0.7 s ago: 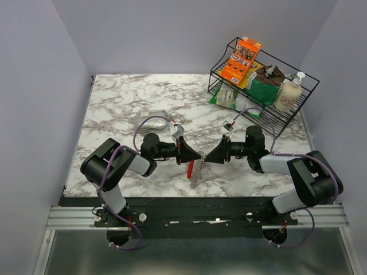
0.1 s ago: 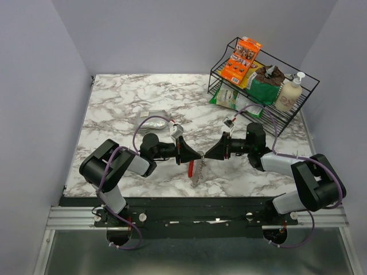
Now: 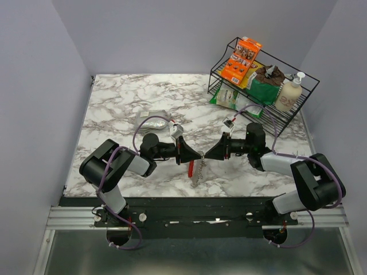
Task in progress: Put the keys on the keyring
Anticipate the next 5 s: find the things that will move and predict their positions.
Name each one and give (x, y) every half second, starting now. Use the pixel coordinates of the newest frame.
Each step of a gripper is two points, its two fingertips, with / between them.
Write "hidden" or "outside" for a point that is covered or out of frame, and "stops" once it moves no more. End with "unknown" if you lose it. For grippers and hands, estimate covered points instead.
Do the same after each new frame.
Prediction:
robot's left gripper: (201, 156)/(201, 156) (203, 155)/(203, 155) (203, 155)/(203, 155) (203, 155)/(203, 155) (203, 155)/(204, 159) (203, 151)/(205, 158) (202, 133)/(206, 147) (204, 138)/(203, 151) (200, 155)/(199, 160) (202, 152)/(201, 158) (203, 149)/(202, 155)

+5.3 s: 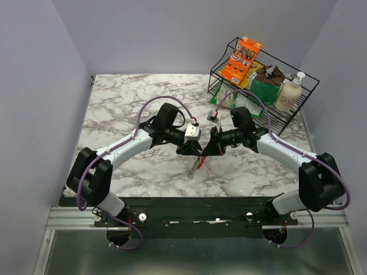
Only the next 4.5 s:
robot's left gripper: (203, 151)/(202, 155) (201, 153)/(201, 155) (201, 154)/(201, 154) (201, 154)/(201, 154) (200, 143)/(199, 160) (194, 126)/(199, 146) (192, 122)/(198, 142) (191, 121)/(198, 140) (188, 118)/(197, 135) (176, 112)/(192, 121)
robot's right gripper: (201, 155)/(201, 155) (202, 155)/(202, 155) (201, 156)/(201, 156) (201, 156)/(201, 155) (202, 154)/(202, 154) (201, 155)/(201, 155) (196, 150)/(196, 150) (195, 149)/(198, 147) (197, 136)/(206, 129) (200, 135)/(211, 127)

